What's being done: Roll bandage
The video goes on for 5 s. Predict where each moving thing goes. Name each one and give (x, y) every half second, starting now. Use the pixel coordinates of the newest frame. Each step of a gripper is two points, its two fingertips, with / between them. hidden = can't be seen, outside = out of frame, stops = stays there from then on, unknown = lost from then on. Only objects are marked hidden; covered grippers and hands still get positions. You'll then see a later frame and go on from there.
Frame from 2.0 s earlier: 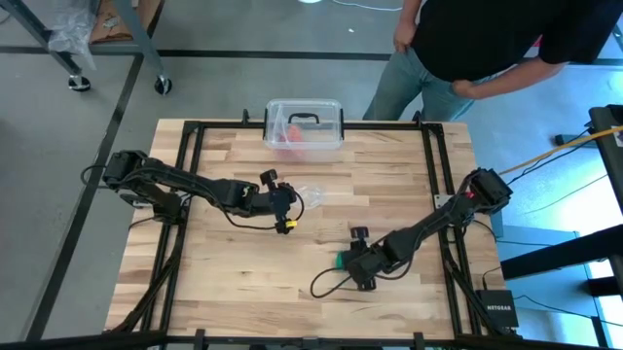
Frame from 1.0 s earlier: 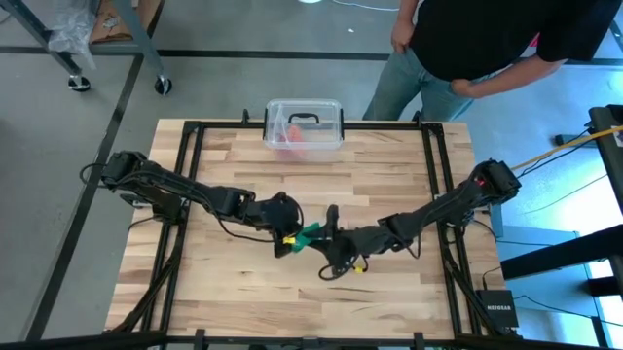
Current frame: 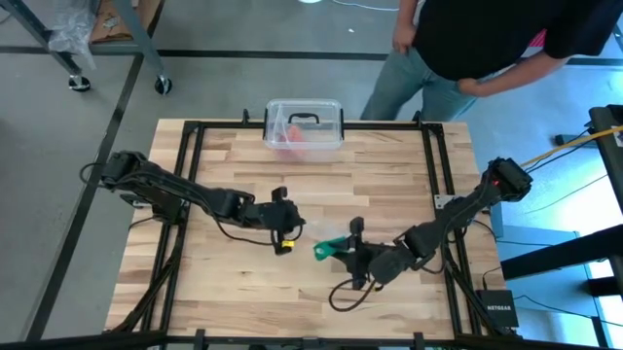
green bandage roll: (330, 248) (312, 240) (313, 238) (320, 230) (317, 246) (322, 231) (324, 227) (323, 227) (323, 229) (322, 226) (321, 223)
clear zip bag: (322, 229) (322, 227) (322, 211) (318, 204) (326, 220) (319, 214) (320, 212) (320, 214) stops
robot's left gripper: (305, 221)/(305, 221) (311, 215)/(311, 216) (315, 223)/(315, 223) (315, 226)/(315, 226) (315, 230)/(315, 230) (314, 243)/(314, 243) (317, 236)/(317, 236) (315, 226)/(315, 227) (304, 215)/(303, 225) (300, 212)/(300, 221) (306, 215)/(306, 216)
robot's right gripper: (328, 252)/(328, 245) (311, 246)/(311, 240) (312, 243)/(311, 237) (318, 233)/(317, 228) (318, 253)/(315, 251) (319, 234)/(318, 231) (322, 228)/(322, 223) (321, 228)/(321, 223) (321, 231)/(321, 226) (320, 227)/(320, 222) (320, 225)/(319, 220)

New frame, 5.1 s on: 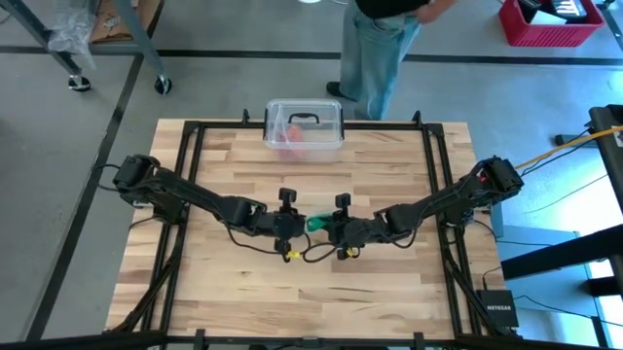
clear zip bag: (319, 218) (321, 221) (322, 222) (325, 226) (324, 227) stops
robot's left gripper: (305, 218)/(305, 218) (311, 228)/(311, 229) (306, 224)/(306, 225) (306, 224)/(305, 225) (307, 217)/(307, 219) (311, 223)/(311, 224) (311, 231)/(311, 233) (314, 229)/(314, 231) (298, 223)/(298, 230) (304, 223)/(304, 230) (305, 226)/(305, 226)
robot's right gripper: (320, 224)/(320, 219) (321, 227)/(321, 222) (323, 233)/(323, 217) (341, 232)/(341, 213) (332, 235)/(334, 217) (320, 233)/(322, 215) (318, 234)/(318, 217) (319, 226)/(319, 224) stops

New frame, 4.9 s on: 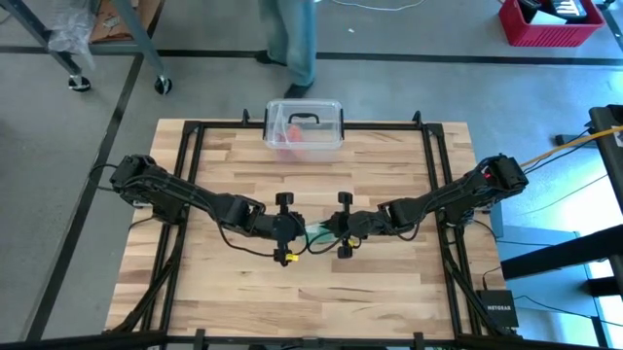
green bandage roll: (322, 233) (322, 233) (322, 234) (323, 235) (325, 236) (327, 236) (331, 236) (331, 235) (328, 229) (325, 224) (325, 220)
clear zip bag: (322, 231) (322, 231) (322, 231) (322, 231) (324, 231) (325, 231) (328, 230) (328, 229) (326, 223) (323, 217) (323, 212)
robot's left gripper: (305, 226)/(305, 227) (305, 226)/(305, 226) (305, 226)/(305, 226) (305, 226)/(305, 226) (305, 226)/(305, 226) (304, 225)/(304, 225) (312, 219)/(312, 225) (318, 217)/(318, 224) (317, 213)/(317, 214) (312, 204)/(312, 204) (307, 201)/(307, 201)
robot's right gripper: (321, 224)/(321, 223) (324, 227)/(325, 217) (308, 236)/(308, 224) (307, 231)/(307, 226) (309, 226)/(309, 223) (320, 222)/(320, 220) (320, 222)/(320, 220) (320, 222)/(320, 220) (320, 219)/(320, 217) (325, 216)/(325, 214) (353, 211)/(353, 209)

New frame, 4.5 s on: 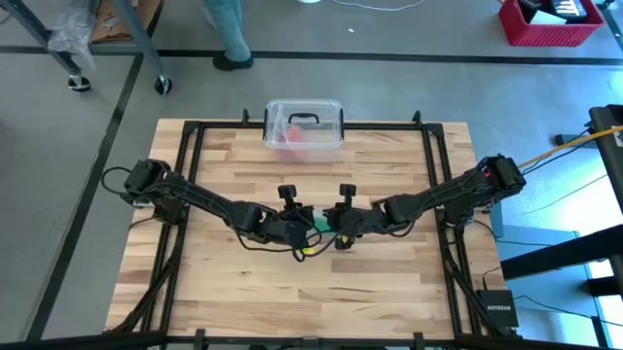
clear zip bag: (323, 217) (323, 212) (322, 207) stops
robot's left gripper: (312, 204)/(312, 204) (307, 201)/(307, 201) (308, 204)/(308, 205) (288, 181)/(293, 193) (268, 142)/(277, 152) (265, 121)/(274, 130) (272, 107)/(280, 117) (289, 112)/(296, 121) (283, 115)/(290, 124) (281, 118)/(288, 127) (278, 107)/(286, 117)
robot's right gripper: (325, 216)/(325, 214) (353, 211)/(353, 209) (355, 215)/(356, 208) (357, 197)/(361, 181) (351, 139)/(361, 128) (348, 120)/(358, 109) (338, 119)/(347, 108) (339, 120)/(348, 110) (347, 125)/(356, 115) (362, 131)/(371, 122) (345, 118)/(353, 107)

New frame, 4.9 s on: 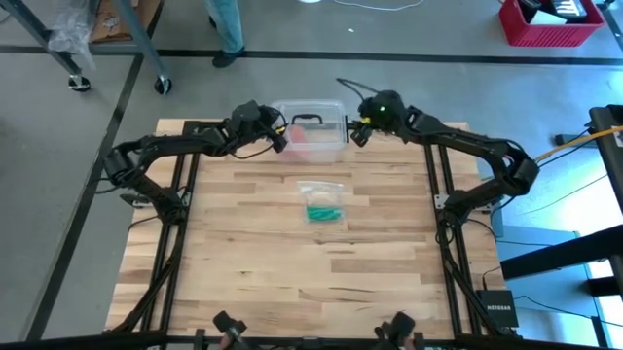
robot's left gripper: (280, 113)/(287, 122) (264, 111)/(271, 120) (251, 118)/(259, 126) (250, 115)/(258, 122) (256, 122)/(263, 129) (259, 120)/(266, 125) (265, 124)/(271, 128) stops
robot's right gripper: (355, 121)/(365, 110) (326, 126)/(332, 115) (329, 130)/(335, 119) (328, 127)/(334, 116) (353, 118)/(361, 109) (344, 124)/(350, 121) (339, 127)/(345, 124) (339, 127)/(345, 124) (341, 131)/(347, 127) (340, 130)/(346, 126) (337, 135)/(344, 130)

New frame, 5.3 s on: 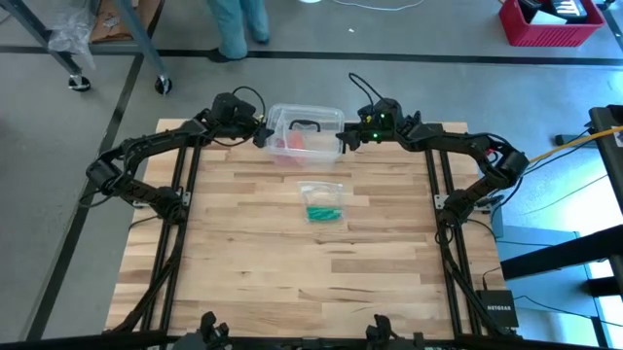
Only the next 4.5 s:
robot's right gripper: (337, 135)/(344, 130) (338, 134)/(346, 129) (341, 136)/(349, 131) (336, 141)/(343, 135) (336, 138)/(342, 132) (338, 143)/(345, 138) (339, 142)/(347, 136) (333, 134)/(339, 127) (324, 137)/(330, 127) (323, 137)/(330, 128)

